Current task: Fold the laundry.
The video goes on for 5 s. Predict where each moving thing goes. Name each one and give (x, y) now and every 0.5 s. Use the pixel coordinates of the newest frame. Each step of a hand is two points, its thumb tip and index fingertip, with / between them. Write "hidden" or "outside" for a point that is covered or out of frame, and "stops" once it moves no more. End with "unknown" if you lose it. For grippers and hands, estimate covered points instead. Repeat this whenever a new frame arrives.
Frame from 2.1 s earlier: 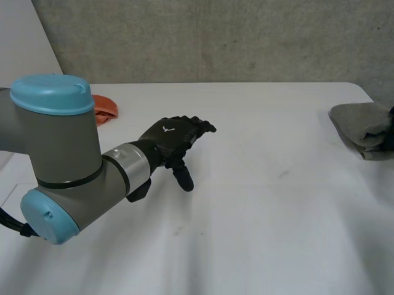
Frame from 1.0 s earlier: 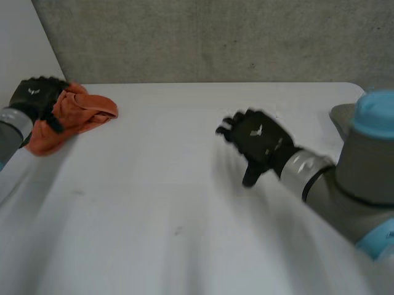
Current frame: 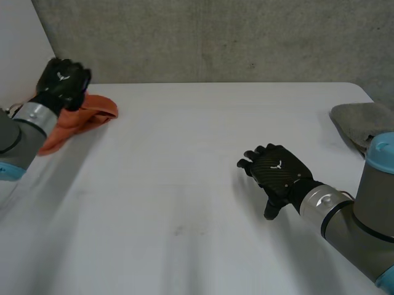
orange towel: (69, 116) (69, 116) (67, 114) (172, 154) (193, 194) (194, 194) (198, 194) (200, 191) (205, 183) (202, 147) (198, 111)
left black robot hand: (75, 108)/(88, 79) (57, 139)/(71, 99) (53, 131)/(62, 111) (191, 157)/(210, 113) (162, 170)/(175, 109) (124, 199)/(137, 157) (132, 216)/(145, 182) (137, 214)/(152, 183) (132, 182)/(143, 160) (114, 131)/(123, 111) (96, 81)/(102, 61)
right black robot hand: (268, 218)/(239, 165) (275, 216)/(246, 163) (277, 213)/(249, 161) (291, 206)/(267, 153) (285, 207)/(259, 154) (236, 242)/(195, 193) (222, 243)/(190, 213) (254, 202)/(233, 173) (280, 172)/(262, 141) (282, 111)/(276, 83) (284, 50)/(289, 26)

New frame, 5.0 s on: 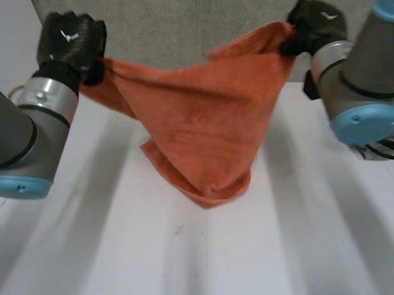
orange towel: (198, 111) (219, 167) (215, 165) (211, 164) (204, 159) (200, 148) (206, 152) (179, 60) (195, 131) (206, 195) (215, 169)
left black robot hand: (96, 81)/(102, 61) (137, 143)/(147, 122) (135, 133)/(144, 112) (127, 137)/(136, 115) (112, 125)/(120, 104) (82, 93)/(88, 72) (92, 90)/(99, 74) (56, 41)/(62, 25) (98, 170)/(108, 149) (56, 259)/(89, 226) (103, 144)/(113, 128)
right black robot hand: (284, 50)/(289, 26) (305, 180)/(300, 126) (277, 190)/(225, 154) (254, 194)/(220, 174) (273, 179)/(252, 163) (354, 145)/(328, 123) (330, 123)/(309, 101) (320, 47)/(309, 30) (297, 165)/(278, 140) (388, 237)/(350, 211) (329, 159)/(315, 140)

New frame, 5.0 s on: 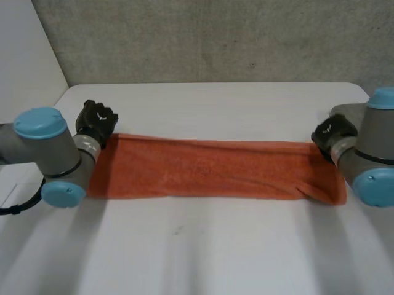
orange towel: (215, 169) (214, 166) (213, 163) (216, 166) (220, 171) (224, 175) (226, 181) (229, 182) (235, 185) (236, 187) (231, 189)
left black robot hand: (103, 144)/(113, 128) (112, 151)/(121, 115) (121, 157)/(130, 103) (123, 160)/(132, 101) (123, 162)/(133, 103) (126, 161)/(137, 101) (145, 162)/(159, 104) (172, 202)/(186, 151) (163, 188)/(181, 130) (168, 182)/(187, 123) (193, 189)/(209, 134)
right black robot hand: (329, 159)/(315, 140) (328, 174)/(313, 145) (326, 189)/(312, 150) (289, 182)/(272, 147) (242, 170)/(222, 142) (210, 163)/(187, 135) (242, 178)/(218, 132) (289, 200)/(276, 175) (297, 176)/(280, 150) (295, 167)/(277, 136) (278, 178)/(262, 138)

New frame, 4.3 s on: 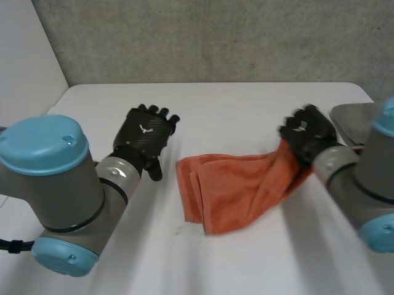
orange towel: (238, 187) (233, 188) (228, 189) (222, 191) (219, 191) (218, 189) (216, 184) (215, 178) (215, 172) (276, 149) (322, 103)
left black robot hand: (158, 179)/(178, 118) (183, 186)/(200, 130) (208, 193)/(222, 141) (204, 206)/(216, 155) (190, 197)/(204, 140) (188, 167)/(206, 105) (183, 168)/(204, 105) (178, 169)/(202, 105) (176, 170)/(201, 107) (177, 171)/(202, 108) (177, 174)/(203, 112)
right black robot hand: (302, 162)/(283, 135) (284, 173)/(268, 137) (267, 184)/(253, 139) (252, 199)/(238, 152) (249, 203)/(231, 152) (253, 193)/(232, 138) (244, 195)/(225, 147) (234, 197)/(219, 155) (225, 202)/(210, 167) (303, 168)/(291, 138) (338, 96)/(325, 67)

